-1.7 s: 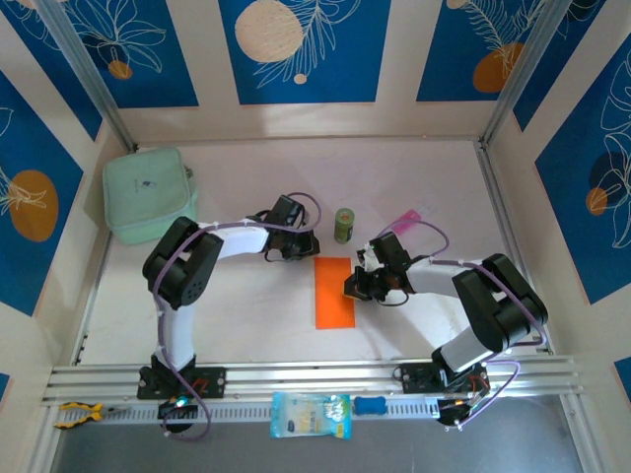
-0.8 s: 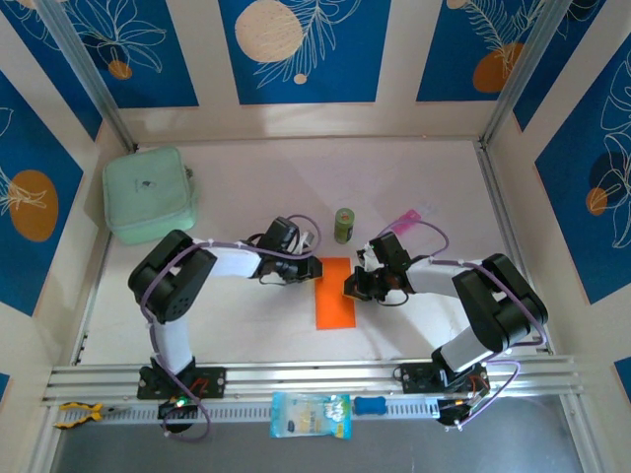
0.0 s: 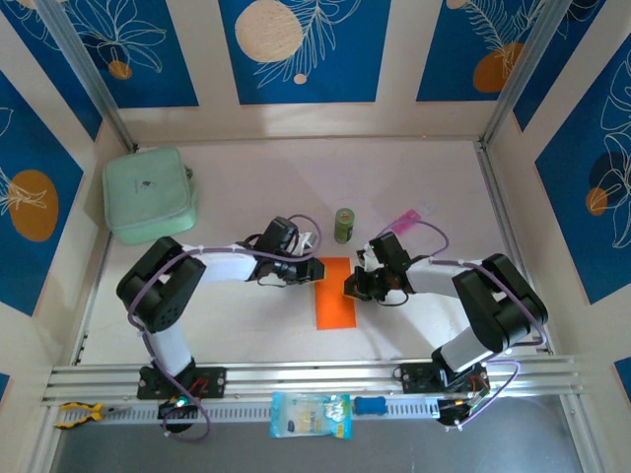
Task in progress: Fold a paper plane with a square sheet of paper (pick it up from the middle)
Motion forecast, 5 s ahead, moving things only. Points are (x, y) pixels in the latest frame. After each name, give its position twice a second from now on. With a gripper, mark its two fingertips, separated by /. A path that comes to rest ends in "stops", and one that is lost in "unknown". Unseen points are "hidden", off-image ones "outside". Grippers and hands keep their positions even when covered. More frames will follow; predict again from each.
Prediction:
orange folded paper: (334, 293) (334, 293) (334, 293) (327, 295) (320, 298) stops
robot's left gripper: (325, 275)/(328, 274) (321, 284)/(324, 283) (326, 288)/(329, 288) (309, 284)/(314, 283) (306, 275)/(310, 275) (308, 266)/(312, 265) (308, 271)/(312, 270) stops
robot's right gripper: (347, 289)/(348, 289) (347, 289)/(348, 289) (347, 289)/(348, 289) (339, 291)/(339, 291) (335, 286)/(341, 289) (338, 309)/(348, 314) (336, 315)/(347, 321) (336, 315)/(346, 321) (336, 316)/(345, 322) (331, 313)/(340, 318) (337, 315)/(346, 320)

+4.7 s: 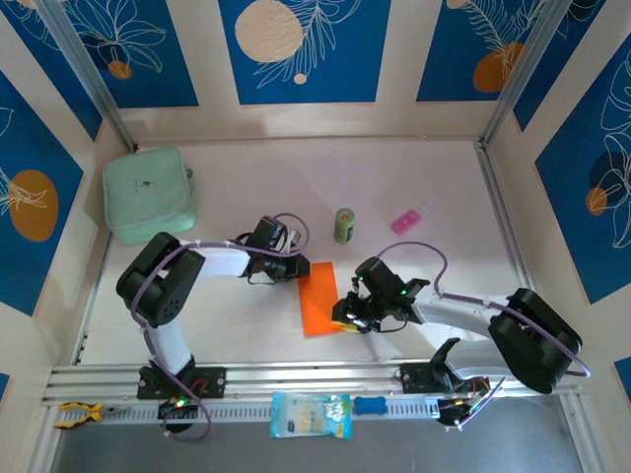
robot's left gripper: (309, 271)/(312, 271) (309, 271)/(312, 271) (309, 271)/(312, 270) (309, 271)/(312, 270) (310, 271)/(313, 270) (311, 272)/(316, 270) (293, 253)/(307, 251) (279, 268)/(293, 268) (299, 298)/(314, 308) (327, 311)/(344, 336) (321, 305)/(336, 327)
robot's right gripper: (335, 314)/(344, 319) (338, 317)/(347, 323) (336, 318)/(345, 323) (331, 310)/(340, 316) (326, 300)/(334, 307) (328, 299)/(332, 302) (327, 292)/(327, 292) (320, 283)/(325, 288) stops

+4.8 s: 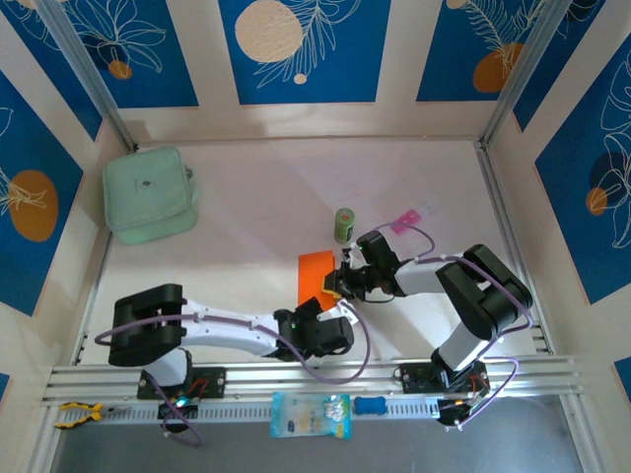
robot's left gripper: (321, 305)/(338, 329) (323, 307)/(333, 320) (326, 309)/(327, 310) (324, 308)/(324, 308) (324, 309)/(326, 311) (326, 311)/(326, 311) (332, 307)/(332, 307) (328, 306)/(328, 306) (326, 305)/(326, 305) (316, 302)/(317, 302) (312, 302)/(313, 303)
robot's right gripper: (324, 283)/(326, 285) (324, 284)/(327, 286) (325, 285)/(328, 287) (325, 282)/(327, 284) (326, 283)/(326, 284) (330, 281)/(335, 285) (352, 287)/(354, 288) (342, 306)/(342, 306) stops

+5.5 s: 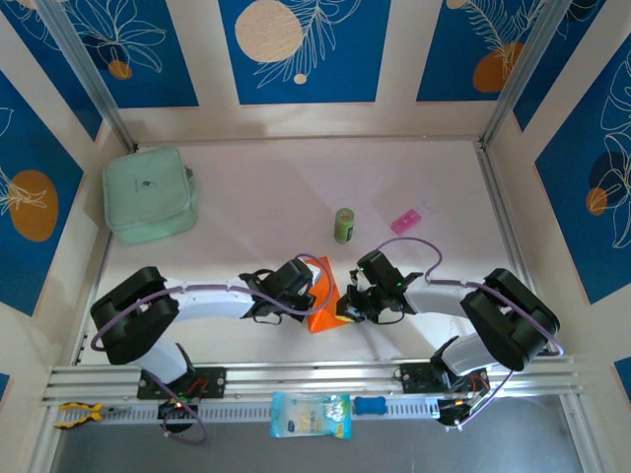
robot's right gripper: (338, 309)/(339, 309) (339, 309)/(339, 309) (339, 309)/(339, 309) (339, 309)/(339, 309) (339, 309)/(339, 309) (331, 296)/(331, 296) (322, 294)/(322, 294) (325, 300)/(325, 300) (326, 290)/(326, 291) (327, 292)/(328, 292) (332, 287)/(332, 287)

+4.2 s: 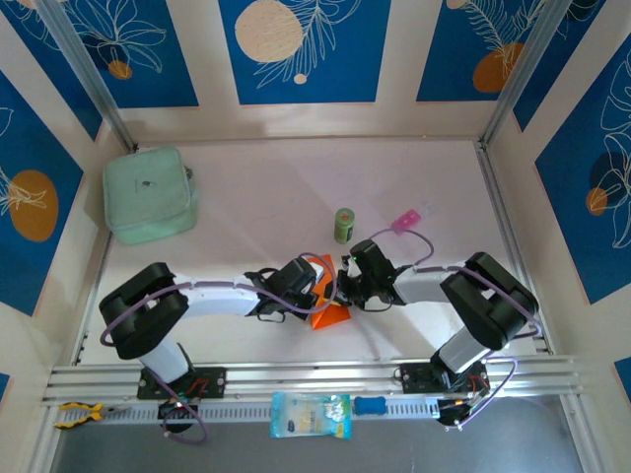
robot's left gripper: (313, 299)/(314, 299) (313, 299)/(314, 299) (313, 299)/(314, 299) (313, 298)/(314, 299) (313, 298)/(314, 299) (313, 298)/(314, 299) (313, 299)/(314, 299) (313, 299)/(314, 299) (312, 298)/(316, 300) (313, 289)/(318, 291) (329, 309)/(330, 309)
robot's right gripper: (326, 291)/(326, 291) (330, 288)/(330, 288) (333, 287)/(333, 287) (337, 284)/(337, 284) (343, 279)/(343, 279) (338, 284)/(338, 284) (349, 277)/(349, 277) (328, 289)/(328, 290) (327, 296)/(327, 296) stops

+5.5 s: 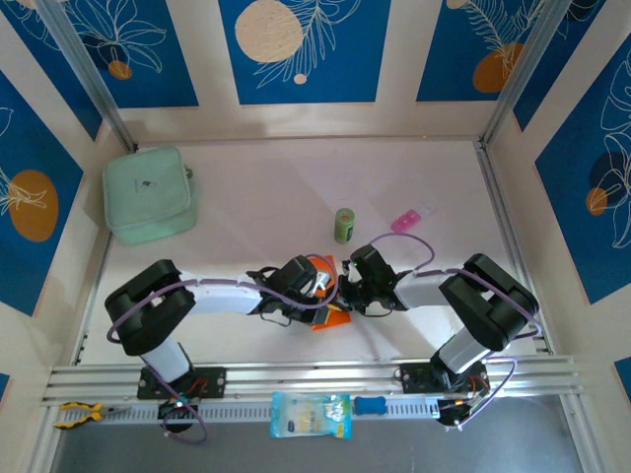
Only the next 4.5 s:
robot's left gripper: (327, 314)/(328, 314) (324, 317)/(326, 318) (317, 324)/(318, 325) (313, 321)/(314, 321) (322, 310)/(323, 311) (319, 316)/(319, 316) (318, 316)/(319, 316) (318, 316)/(319, 316) (318, 315)/(319, 315) (313, 318)/(313, 318)
robot's right gripper: (327, 295)/(327, 296) (327, 295)/(327, 296) (327, 295)/(327, 296) (327, 295)/(327, 296) (327, 295)/(327, 296) (329, 294)/(329, 294) (325, 302)/(325, 302) (339, 287)/(339, 287) (338, 282)/(339, 282) (335, 291)/(335, 291)

